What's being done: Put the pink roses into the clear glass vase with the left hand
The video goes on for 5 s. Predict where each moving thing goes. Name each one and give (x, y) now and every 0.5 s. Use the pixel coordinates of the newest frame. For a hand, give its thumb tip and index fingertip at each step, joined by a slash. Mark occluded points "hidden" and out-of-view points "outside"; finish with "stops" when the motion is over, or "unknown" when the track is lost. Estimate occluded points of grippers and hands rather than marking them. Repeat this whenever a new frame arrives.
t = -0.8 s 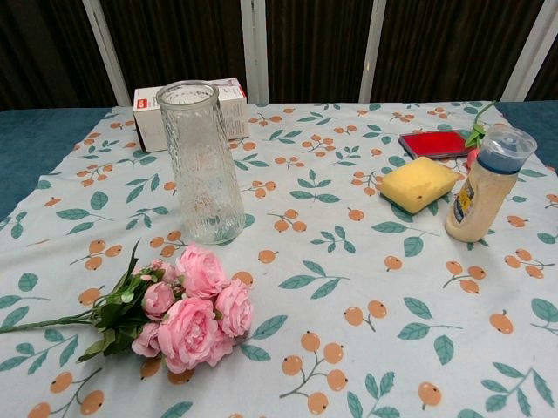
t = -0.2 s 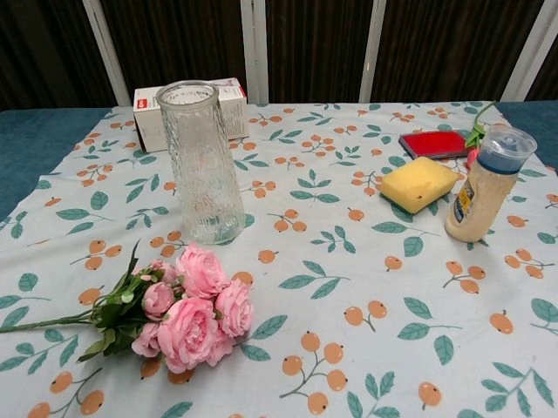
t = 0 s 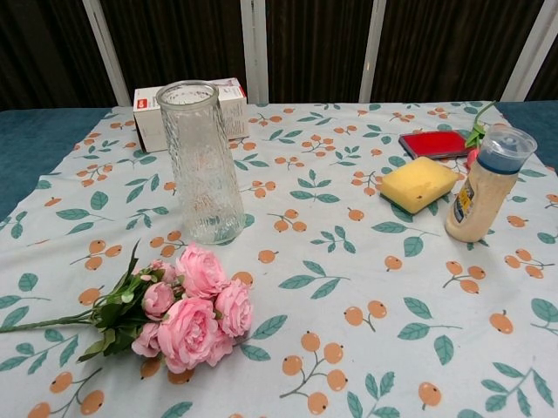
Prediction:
pink rose bouquet: (164, 312) (164, 312) (164, 312) (164, 312) (164, 312) (164, 312) (166, 311) (171, 288) (181, 219) (143, 45) (173, 9)
left robot hand: outside outside outside (68, 337)/(121, 217) (123, 354)/(161, 234) (158, 366)/(187, 246) (162, 355)/(188, 259) (167, 323)/(187, 239) (160, 267)/(177, 170) outside outside

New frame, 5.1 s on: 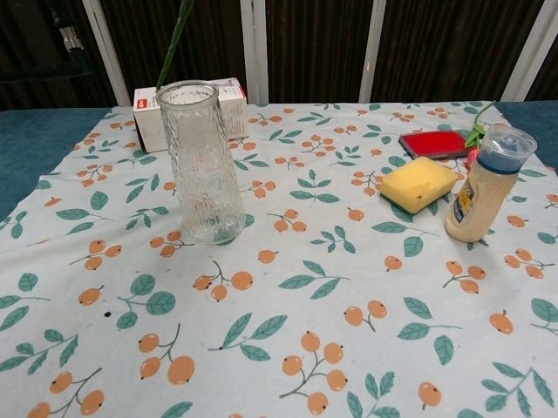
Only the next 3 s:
pink rose bouquet: (183, 9) (202, 7) (246, 9) (198, 17) (164, 32) (158, 49) (153, 55)
left robot hand: outside outside outside outside outside (125, 22)/(148, 2) (68, 61)/(96, 9)

